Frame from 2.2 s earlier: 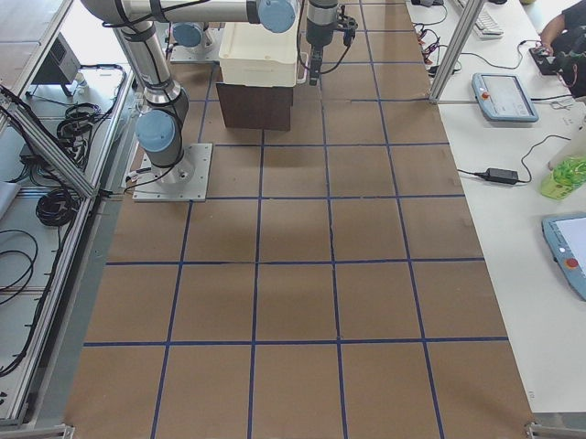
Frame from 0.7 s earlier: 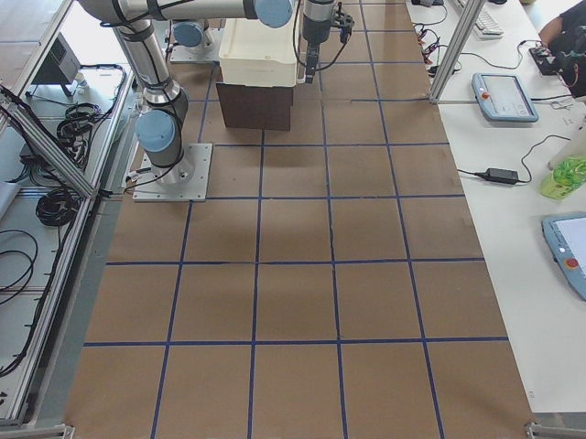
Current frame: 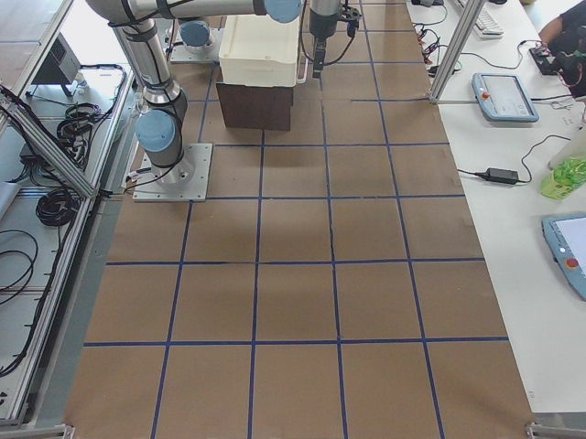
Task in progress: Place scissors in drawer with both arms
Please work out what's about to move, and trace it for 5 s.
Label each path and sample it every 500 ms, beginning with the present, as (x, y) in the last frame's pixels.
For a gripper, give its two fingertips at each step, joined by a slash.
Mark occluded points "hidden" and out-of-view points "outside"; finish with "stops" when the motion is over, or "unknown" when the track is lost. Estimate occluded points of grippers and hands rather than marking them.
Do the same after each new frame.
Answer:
robot's left gripper: outside outside/(299, 3) (321, 10)/(304, 14) (323, 18)/(306, 21) (323, 29)/(306, 29) (322, 32)/(306, 31) (321, 34)/(306, 33) (318, 34)/(310, 34) (318, 33)/(312, 33) stops
robot's right gripper: (317, 60)/(316, 78) (330, 53)/(335, 71) (329, 61)/(344, 77) (321, 68)/(338, 82) (315, 69)/(333, 83) (311, 69)/(331, 81) (305, 69)/(325, 81) (304, 72)/(323, 83) stops

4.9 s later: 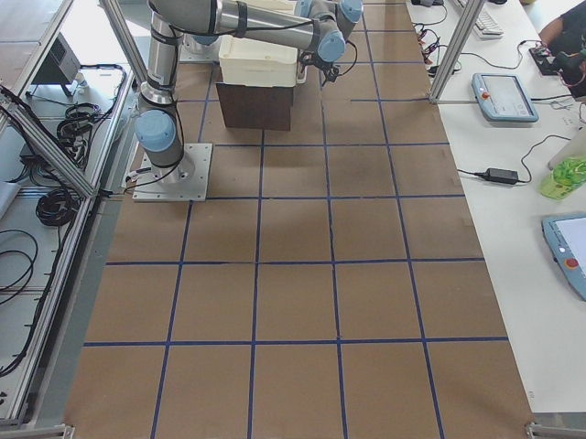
wooden drawer with white handle: (271, 75) (271, 75) (271, 75) (271, 75) (272, 75) (273, 75) (277, 75) (283, 75) (291, 75) (299, 75) (307, 76)
robot's left gripper: (321, 30)/(315, 30) (322, 29)/(316, 29) (323, 26)/(317, 26) (324, 25)/(317, 25) (324, 22)/(318, 22) (325, 18)/(319, 19) (327, 15)/(320, 15) (328, 13)/(322, 13) (329, 12)/(322, 12) (329, 10)/(322, 11) (331, 8)/(324, 8)
robot's right gripper: (302, 73)/(321, 85) (301, 74)/(320, 86) (301, 75)/(320, 87) (302, 75)/(322, 87) (302, 76)/(322, 88) (302, 78)/(321, 89) (306, 80)/(326, 91) (313, 80)/(333, 90) (320, 80)/(340, 90) (329, 79)/(349, 89) (337, 80)/(357, 89)

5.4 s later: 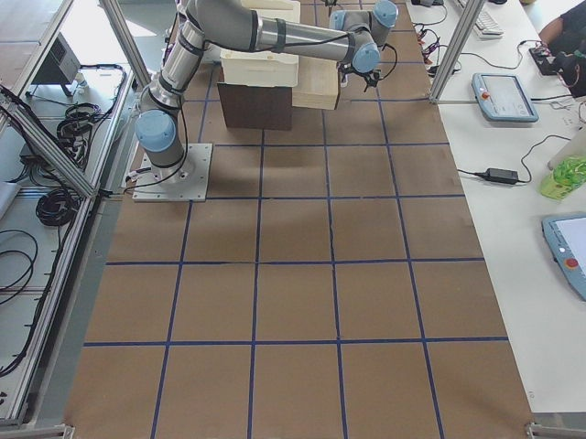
orange-handled scissors: (330, 5) (330, 5) (329, 7) (327, 8) hidden (330, 44) (326, 49) (319, 58) (315, 65) (314, 70) (313, 71)
robot's left gripper: (332, 8)/(325, 8) (334, 10)/(327, 11) (334, 12)/(326, 13) (333, 16)/(326, 16) (332, 24)/(324, 24) (331, 38)/(323, 38) (329, 53)/(321, 53) (323, 63)/(315, 63) (319, 69)/(311, 69) (328, 60)/(307, 60) (332, 40)/(310, 41)
robot's right gripper: (343, 81)/(364, 91) (349, 82)/(369, 91) (351, 80)/(371, 89) (353, 76)/(374, 85) (361, 69)/(383, 79) (341, 59)/(361, 75) (327, 59)/(339, 77) (322, 65)/(328, 83) stops

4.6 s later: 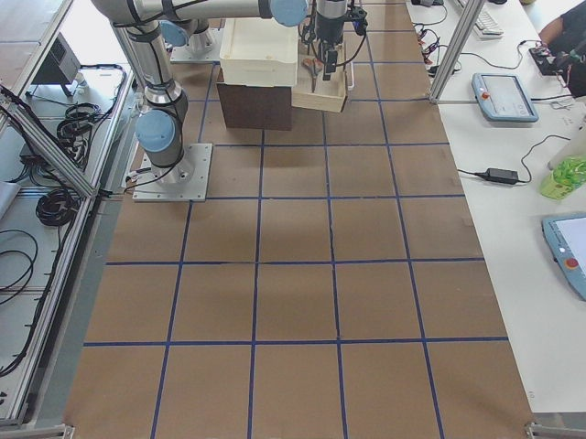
robot's left gripper: (330, 57)/(307, 56) (333, 33)/(311, 35) (330, 1)/(312, 6) outside outside outside outside stops
robot's right gripper: (321, 62)/(326, 80) (321, 63)/(326, 81) (329, 63)/(335, 81) (359, 60)/(369, 78) (375, 75)/(387, 92) (374, 89)/(386, 106) (363, 90)/(375, 107) (357, 92)/(369, 109) (351, 91)/(362, 108) (347, 90)/(357, 108) (340, 89)/(350, 107)

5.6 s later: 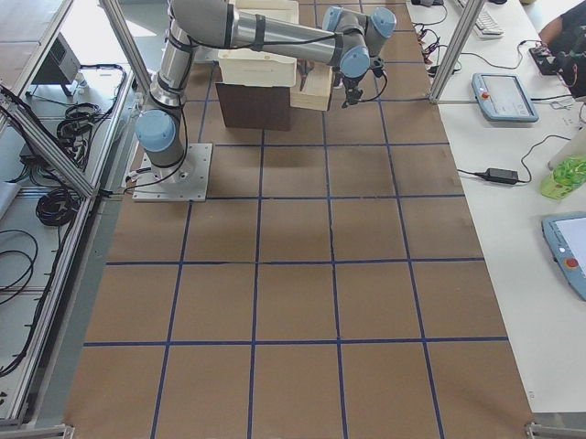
wooden drawer with white handle: (307, 76) (302, 75) (297, 75) (294, 75) (290, 75) (287, 75) stops
robot's right gripper: (334, 88)/(343, 107) (328, 87)/(337, 105) (324, 83)/(333, 101) (320, 80)/(329, 98) (317, 80)/(326, 98) (313, 78)/(321, 97) (311, 77)/(318, 96) (308, 75)/(315, 93) (305, 76)/(312, 94) (305, 75)/(312, 94) (313, 69)/(321, 88)

